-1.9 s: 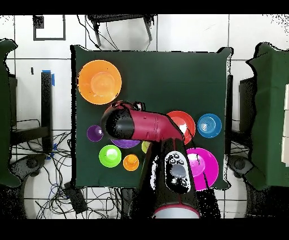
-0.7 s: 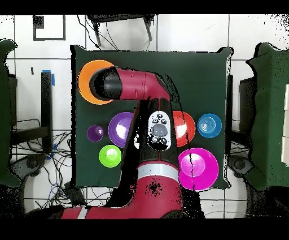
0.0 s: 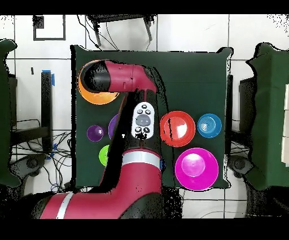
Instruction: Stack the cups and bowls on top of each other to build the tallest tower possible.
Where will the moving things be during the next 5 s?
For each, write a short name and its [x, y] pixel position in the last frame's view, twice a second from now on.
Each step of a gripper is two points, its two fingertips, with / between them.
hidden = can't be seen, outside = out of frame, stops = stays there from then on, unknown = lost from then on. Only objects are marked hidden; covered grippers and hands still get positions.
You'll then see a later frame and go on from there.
large orange bowl: [100, 82] [100, 82] [101, 81] [105, 79] [108, 77] [109, 77] [109, 77] [112, 75] [119, 74] stops
gripper: [111, 66]/[120, 65] [97, 74]/[106, 74] [103, 76]/[112, 76] [111, 76]/[119, 76] [111, 72]/[119, 72] [109, 74]/[117, 74] [107, 70]/[116, 70] [119, 71]/[127, 71] [123, 77]/[131, 77] [122, 78]/[130, 78] [118, 76]/[127, 77]

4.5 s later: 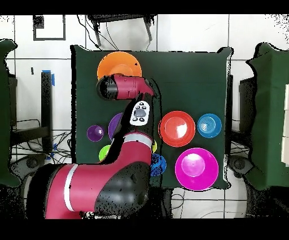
large orange bowl: [119, 74] [119, 74] [117, 74] [109, 73] [105, 73] stops
gripper: [122, 78]/[130, 78] [118, 76]/[126, 76] [102, 72]/[110, 71] [89, 66]/[98, 66] [89, 65]/[98, 65] [93, 63]/[102, 64] [91, 56]/[100, 57] [86, 46]/[96, 46] [85, 49]/[95, 49] [87, 59]/[96, 59] [90, 67]/[98, 66]

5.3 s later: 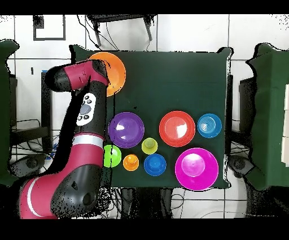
large orange bowl: [104, 74] [103, 74] [103, 74] [111, 66] [120, 59] [121, 57] [120, 56] [117, 55] [116, 55] stops
gripper: [92, 70]/[100, 69] [93, 71]/[100, 70] [98, 65]/[106, 64] [122, 56]/[130, 56] [129, 59]/[137, 59] [129, 61]/[137, 60] [128, 63]/[136, 62] [126, 64]/[134, 63] [120, 63]/[128, 63] [115, 65]/[123, 65] [114, 66]/[122, 65]

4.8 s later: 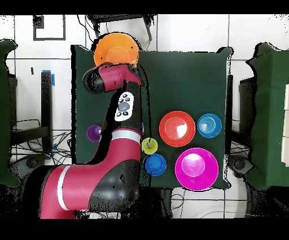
large orange bowl: [116, 55] [112, 54] [113, 60] [113, 68] [113, 68] [114, 68] [120, 69] [127, 72] [131, 72] stops
gripper: [114, 64]/[122, 64] [113, 62]/[121, 62] [114, 69]/[122, 70] [114, 78]/[122, 78] [114, 78]/[122, 78] [117, 76]/[125, 75] [126, 77]/[133, 75] [138, 79]/[145, 77] [139, 80]/[146, 79] [125, 75]/[133, 74] [109, 65]/[118, 65]

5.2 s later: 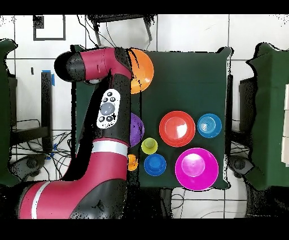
large orange bowl: [132, 72] [132, 72] [131, 71] [126, 69] [127, 70] [131, 72] [131, 72] [131, 71] [130, 69] [127, 68] [120, 71]
gripper: [107, 65]/[115, 65] [105, 66]/[113, 66] [102, 70]/[110, 70] [100, 73]/[108, 72] [100, 73]/[108, 72] [103, 70]/[111, 69] [105, 71]/[113, 70] [110, 69]/[110, 69] [110, 69]/[110, 69] [106, 68]/[106, 68] [102, 63]/[102, 63]

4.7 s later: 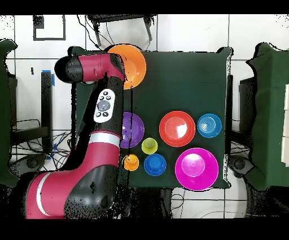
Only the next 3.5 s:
large orange bowl: [125, 67] [116, 74] [116, 79] [113, 85] [102, 93] [83, 100] [72, 106] [76, 103]
gripper: [103, 66]/[103, 66] [99, 62]/[99, 62] [103, 62]/[103, 62] [108, 66]/[108, 66] [100, 76]/[100, 76] [85, 86]/[85, 86] [76, 92]/[76, 92] [80, 89]/[80, 89]

